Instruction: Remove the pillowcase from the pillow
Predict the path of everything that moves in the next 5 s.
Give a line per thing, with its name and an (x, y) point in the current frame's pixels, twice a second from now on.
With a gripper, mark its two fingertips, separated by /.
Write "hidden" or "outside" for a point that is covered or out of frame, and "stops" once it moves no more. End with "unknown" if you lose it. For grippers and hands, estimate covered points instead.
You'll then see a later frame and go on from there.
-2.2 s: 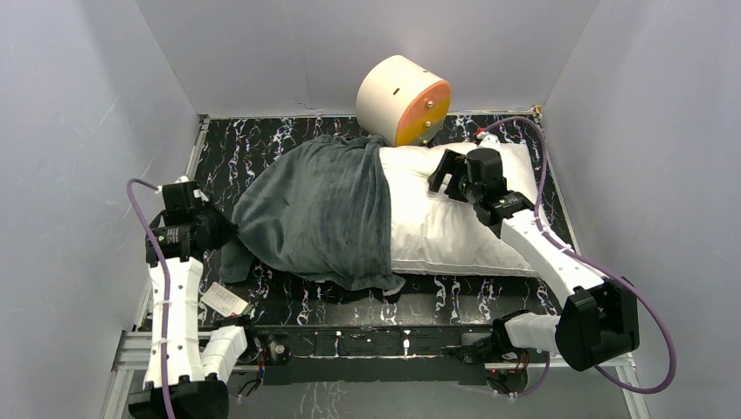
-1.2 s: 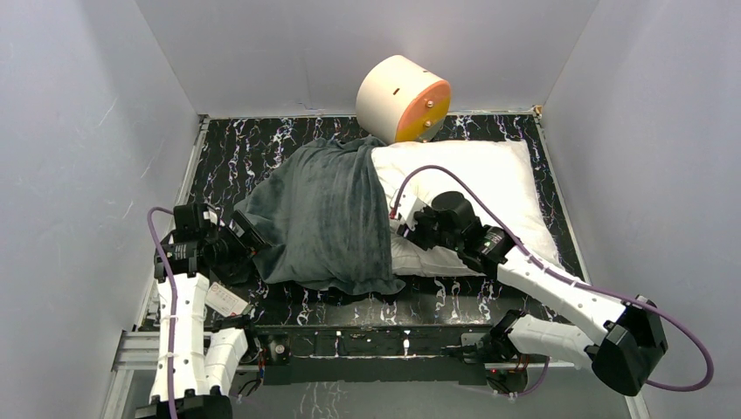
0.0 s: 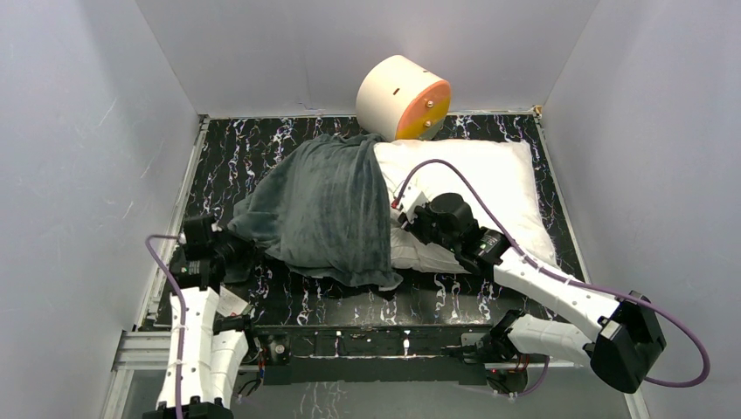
dark grey pillowcase: (318, 212) (307, 207) (303, 206) (306, 211) (310, 216) (311, 219) (314, 222) (307, 223) (303, 225) stops
robot's left gripper: (267, 245)/(267, 245) (214, 230)/(214, 230) (200, 221)/(200, 221) (227, 223)/(245, 211) (272, 201)/(291, 186) (316, 221)/(319, 219) (306, 228)/(306, 228) (282, 219)/(287, 217) (292, 149)/(320, 140) (300, 167)/(316, 152) (287, 162)/(287, 162)
robot's right gripper: (406, 221)/(411, 214) (406, 215)/(410, 210) (411, 212)/(415, 208) (426, 211)/(430, 207) (418, 224)/(424, 216) (409, 219)/(425, 205) (399, 178)/(425, 177) (419, 189)/(436, 193) (418, 196)/(436, 196) (418, 199)/(436, 199) (423, 195)/(439, 198)

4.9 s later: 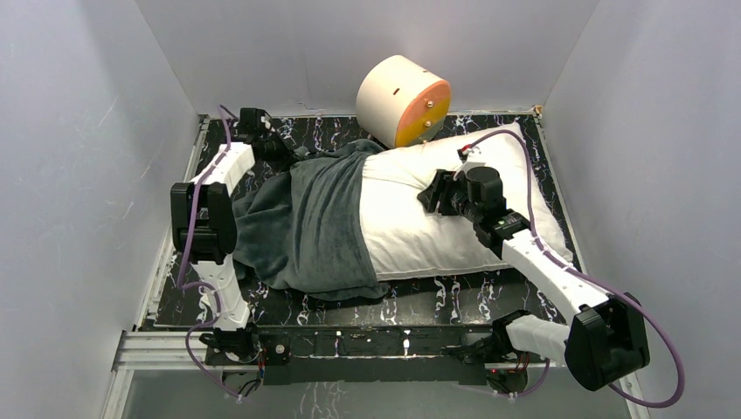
white pillow: (427, 208) (400, 209) (400, 210) (400, 211) (403, 213) (409, 217) (415, 220) (414, 222) stops
dark grey pillowcase: (302, 225) (293, 229) (294, 229) (295, 229) (296, 229) (300, 228) (303, 229) (299, 234) (298, 240) (298, 242) (299, 248)
robot's left gripper: (301, 163)/(302, 163) (265, 166)/(265, 166) (277, 164)/(277, 164) (272, 162)/(272, 162) (262, 160)/(264, 159) (261, 162)/(273, 148) (299, 168)/(307, 153) (249, 157)/(249, 157) (227, 181)/(227, 181) (213, 180)/(213, 180) (282, 170)/(303, 162)
robot's right gripper: (420, 197)/(438, 198) (425, 197)/(440, 202) (405, 161)/(435, 163) (415, 165)/(424, 166) (431, 176)/(436, 178) (443, 181)/(449, 183) stops

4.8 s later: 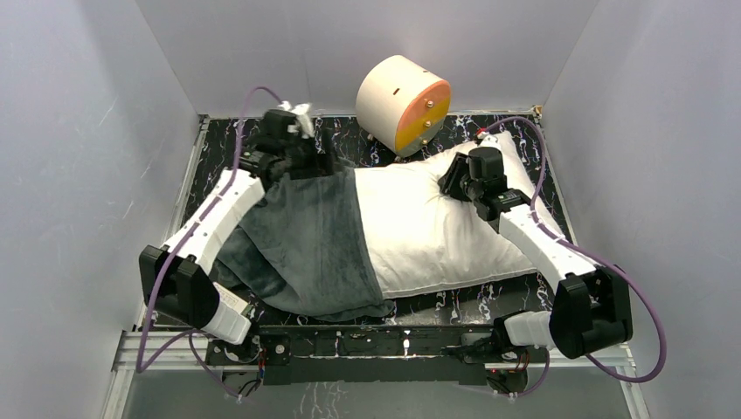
white pillow: (413, 227) (417, 227) (425, 222) (429, 210) (424, 208) (423, 207) (433, 206) (439, 208) (443, 212) (441, 216) (441, 223)
dark grey pillowcase: (300, 245) (296, 254) (291, 259) (293, 254) (291, 233) (289, 218) (288, 212) (288, 212) (282, 216) (282, 221) (282, 230)
robot's left gripper: (321, 172)/(344, 170) (328, 196)/(331, 196) (292, 197)/(292, 197) (286, 219)/(299, 217) (303, 236)/(329, 233) (318, 248)/(339, 246) (305, 248)/(305, 248) (286, 250)/(315, 246) (291, 192)/(323, 186) (335, 197)/(342, 196) (330, 212)/(337, 211)
robot's right gripper: (441, 182)/(451, 186) (426, 192)/(448, 191) (392, 262)/(411, 239) (380, 238)/(382, 236) (364, 218)/(364, 218) (366, 218)/(366, 218) (397, 212)/(397, 212) (411, 222)/(411, 222) (404, 239)/(404, 239) (398, 237)/(408, 227) (365, 191)/(387, 180)

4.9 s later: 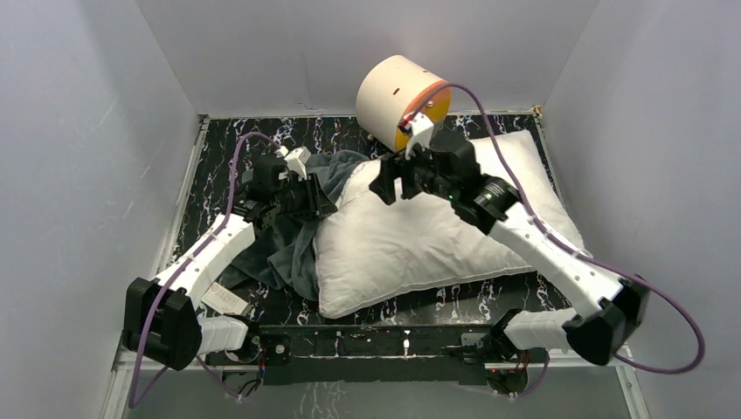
white pillow: (441, 222) (441, 225) (447, 229) (446, 230) (451, 227) (451, 227) (450, 227) (450, 227) (449, 228) (448, 228) (455, 229)
dark grey pillowcase: (282, 230) (283, 230) (287, 233) (276, 235) (272, 238) (274, 240) (274, 242) (259, 221) (241, 218) (236, 222) (229, 218)
robot's left gripper: (332, 211)/(337, 211) (311, 201)/(339, 199) (335, 183)/(355, 182) (286, 164)/(286, 164) (250, 207)/(273, 195) (291, 247)/(315, 230) (299, 231)/(312, 218) (235, 179)/(235, 179) (222, 193)/(228, 192) (253, 187)/(281, 176) (350, 252)/(365, 248)
robot's right gripper: (370, 186)/(394, 173) (379, 213)/(384, 210) (380, 216)/(386, 214) (390, 212)/(393, 211) (402, 198)/(404, 198) (399, 196)/(403, 196) (399, 199)/(403, 199) (404, 197)/(407, 197) (395, 201)/(400, 202) (378, 204)/(392, 201) (442, 188)/(474, 188)

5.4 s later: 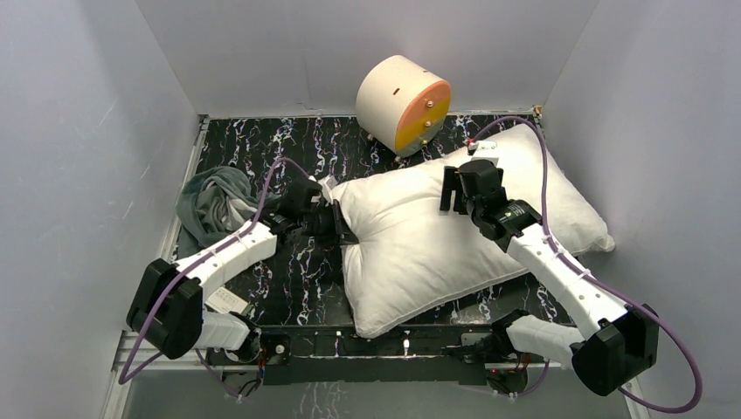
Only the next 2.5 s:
white pillow: (462, 229) (432, 223) (417, 220) (403, 221) (397, 221) (399, 217)
robot's left gripper: (356, 241)/(356, 241) (290, 173)/(290, 173) (290, 198)/(319, 193) (284, 222)/(313, 216) (294, 216)/(321, 211) (247, 192)/(281, 182)
robot's right gripper: (445, 195)/(476, 197) (449, 189)/(483, 192) (477, 188)/(509, 199) (427, 192)/(455, 195) (433, 182)/(463, 184) (423, 192)/(455, 192)

